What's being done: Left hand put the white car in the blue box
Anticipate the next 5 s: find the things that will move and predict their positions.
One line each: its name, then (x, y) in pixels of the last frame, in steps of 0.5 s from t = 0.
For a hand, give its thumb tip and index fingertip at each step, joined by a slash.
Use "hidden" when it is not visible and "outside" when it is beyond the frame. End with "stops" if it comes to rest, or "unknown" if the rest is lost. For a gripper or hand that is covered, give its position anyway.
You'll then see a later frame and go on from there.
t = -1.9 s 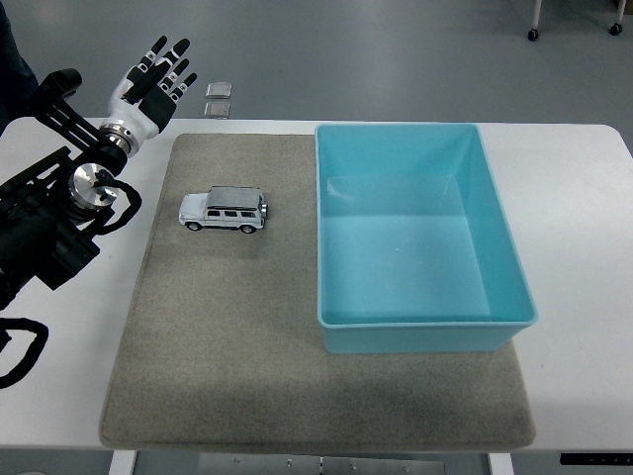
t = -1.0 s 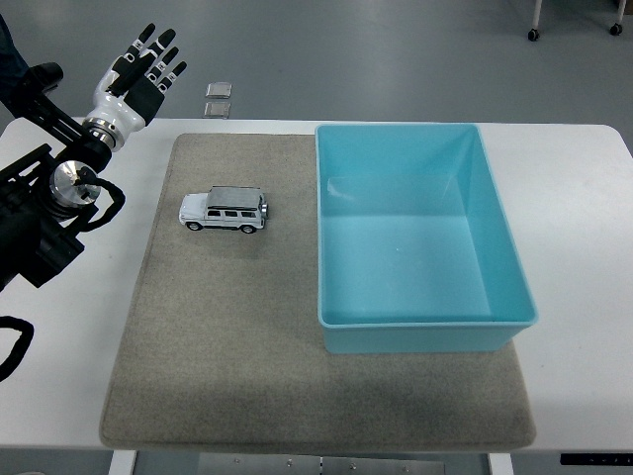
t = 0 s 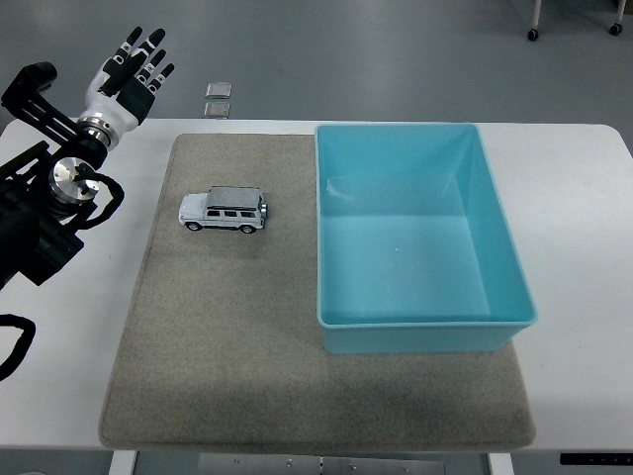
left robot hand: (146, 51)/(139, 28) (150, 49)/(144, 24) (182, 50)/(178, 14) (247, 79)/(232, 31) (272, 127)/(272, 65) (263, 186)/(286, 120) (252, 211)/(290, 150) (236, 215)/(281, 160) (232, 227)/(277, 176) (227, 230)/(273, 177) (224, 233)/(268, 184)

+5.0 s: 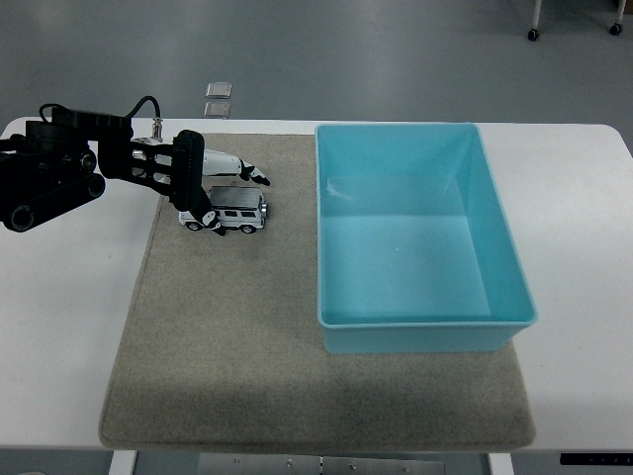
white toy car: (224, 210) (226, 207) (228, 200) (251, 162) (279, 132) (333, 145) (375, 169) (388, 202) (386, 214) (386, 230) (387, 235)
left robot hand: (224, 234)/(269, 184) (228, 225)/(255, 187) (230, 219)/(257, 180) (253, 183)/(280, 142) (281, 154)/(309, 110) (331, 167)/(363, 123) (372, 191)/(407, 148) (385, 223)/(419, 183) (382, 235)/(416, 195) (380, 238)/(417, 204) (389, 210)/(427, 180)

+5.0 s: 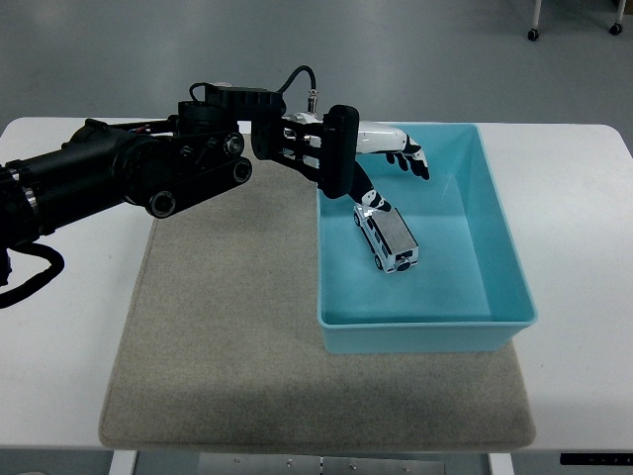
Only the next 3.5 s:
left robot hand: (390, 209)/(427, 178) (362, 153)/(407, 95) (297, 94)/(330, 7) (225, 40)/(189, 2) (189, 38)/(143, 20) (187, 23)/(148, 13) (192, 17)/(154, 8) (186, 17)/(151, 10)

